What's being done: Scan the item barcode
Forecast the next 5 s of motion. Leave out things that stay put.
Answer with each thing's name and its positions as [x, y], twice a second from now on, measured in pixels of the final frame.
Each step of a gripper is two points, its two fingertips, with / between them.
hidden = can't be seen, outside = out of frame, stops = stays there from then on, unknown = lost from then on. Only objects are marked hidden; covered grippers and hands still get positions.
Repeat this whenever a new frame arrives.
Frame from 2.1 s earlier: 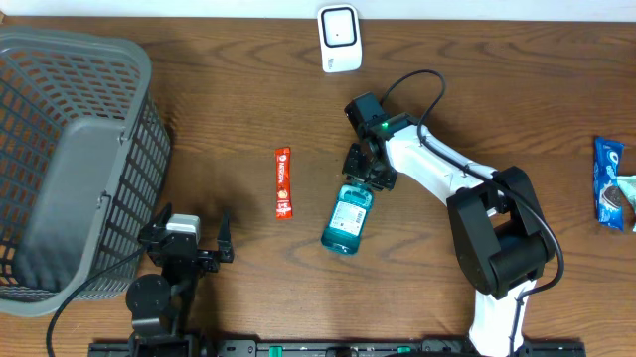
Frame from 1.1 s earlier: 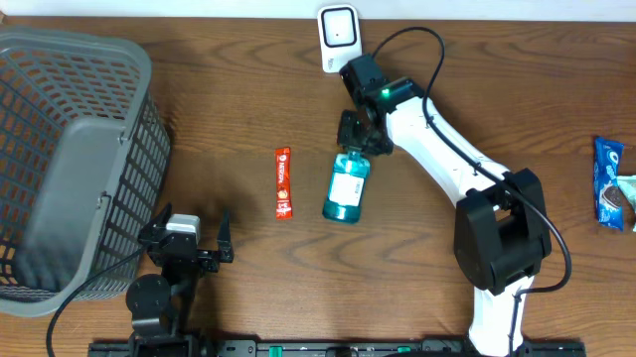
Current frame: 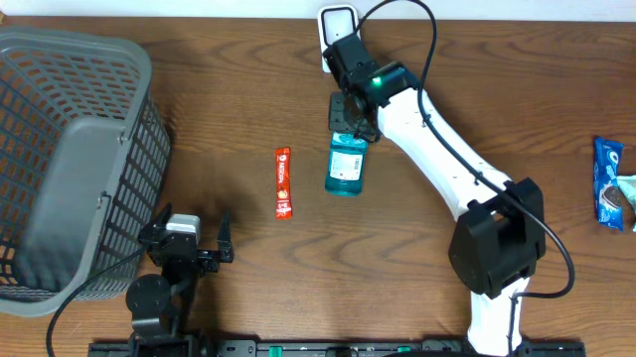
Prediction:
teal mouthwash bottle: [347, 159] [344, 134] [336, 127] [333, 129] [334, 130] [335, 131] [335, 131] [335, 131] [336, 132] [335, 139] [335, 144]
robot's right gripper: [345, 120]/[355, 121] [345, 98]/[355, 98] [329, 96]/[340, 95] [327, 107]/[341, 106] [320, 109]/[347, 107] [328, 102]/[378, 101] [319, 123]/[368, 122] [308, 124]/[353, 124] [320, 123]/[350, 124] [330, 140]/[361, 138] [316, 148]/[347, 145]

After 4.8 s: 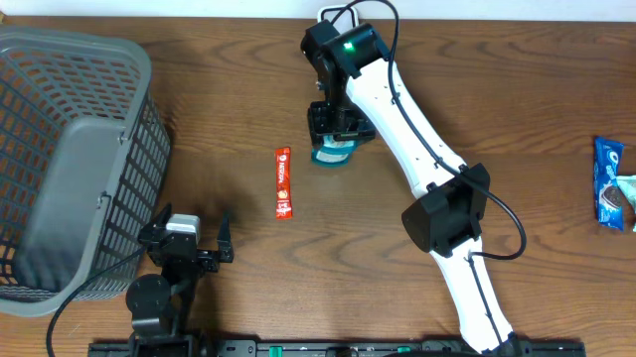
teal mouthwash bottle: [335, 144] [335, 144] [342, 141] [342, 143] [343, 145] [343, 148] [341, 144] [341, 142] [341, 142] [345, 144] [349, 147]
robot's right gripper: [319, 146]/[350, 144] [320, 146]/[351, 143] [327, 150]/[357, 146] [327, 149]/[357, 146] [335, 157]/[366, 154] [330, 149]/[361, 146] [327, 132]/[358, 130] [320, 132]/[368, 131] [322, 125]/[368, 138] [325, 133]/[363, 146] [330, 134]/[363, 144]

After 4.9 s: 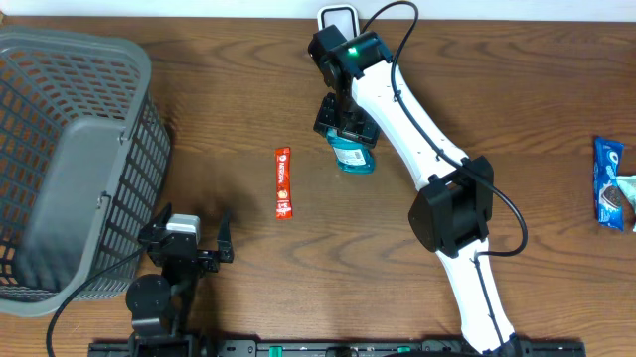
teal mouthwash bottle: [350, 147] [346, 149] [353, 110] [349, 47] [333, 110] [329, 129] [329, 129] [334, 127] [349, 123] [364, 123] [365, 126]
robot's right gripper: [331, 134]/[363, 145] [326, 139]/[359, 147] [333, 95]/[368, 101] [354, 19]/[389, 30] [354, 4]/[382, 13] [337, 77]/[373, 80] [317, 132]/[351, 122] [317, 142]/[347, 128] [352, 133]/[357, 131] [352, 133]/[357, 131] [357, 128]/[364, 126]

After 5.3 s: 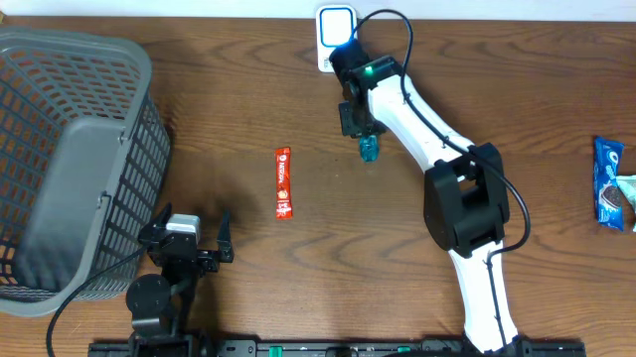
teal mouthwash bottle: [366, 128] [356, 146] [345, 157] [335, 154] [311, 84] [319, 32] [317, 27] [344, 24] [352, 18] [439, 50] [494, 125]
robot's right gripper: [361, 131]/[370, 130] [360, 145]/[368, 145] [332, 146]/[340, 149] [331, 150]/[338, 156] [306, 82]/[312, 87] [317, 32]/[323, 35] [319, 34]/[324, 35] [341, 30]/[346, 32] [355, 23]/[357, 24] [452, 43]/[461, 46] [545, 92]/[568, 99]

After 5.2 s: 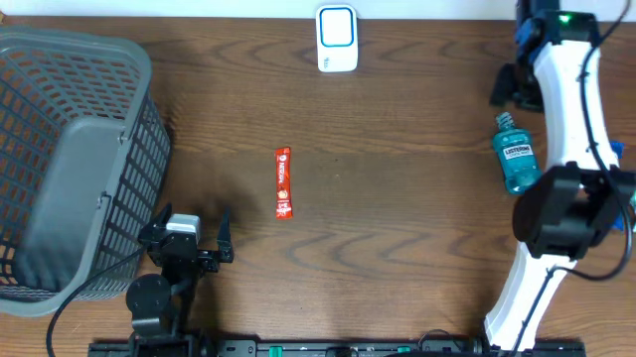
teal mouthwash bottle: [516, 155] [516, 155] [519, 155] [537, 156] [565, 161] [587, 174] hidden [595, 179] stops
red Nescafe sachet: [283, 183] [283, 183] [283, 183] [283, 183] [283, 183] [283, 183] [283, 183] [283, 183] [283, 183] [290, 192] [300, 207]
blue Oreo pack: [608, 183] [608, 183] [608, 183] [608, 183] hidden [622, 190] hidden [621, 191] stops
pale green packet: [630, 198] [630, 198] hidden hidden [630, 198] hidden hidden [631, 216] stops
robot's right gripper: [507, 104]/[544, 111] [487, 152]/[522, 150] [503, 161]/[543, 159] [518, 160]/[544, 161] [561, 165]/[588, 172] [572, 169]/[616, 190] [578, 82]/[628, 107] [352, 92]/[395, 96] [260, 174]/[305, 163] [282, 187]/[290, 185] [303, 210]/[303, 210]

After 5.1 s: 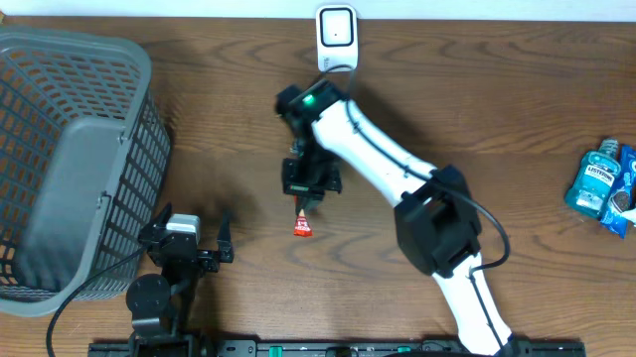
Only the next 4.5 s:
red Nescafe sachet: [302, 210] [289, 202] [296, 178] [319, 148] [343, 97] [363, 43] [365, 31] [361, 37] [397, 56] [458, 85]
robot's right gripper: [300, 213]/[300, 213] [288, 202]/[288, 202] [274, 198]/[274, 198] [324, 180]/[324, 180] [336, 83]/[336, 83] [359, 35]/[359, 35] [359, 25]/[359, 25] [358, 36]/[358, 36] [360, 55]/[360, 55] [476, 84]/[476, 84]

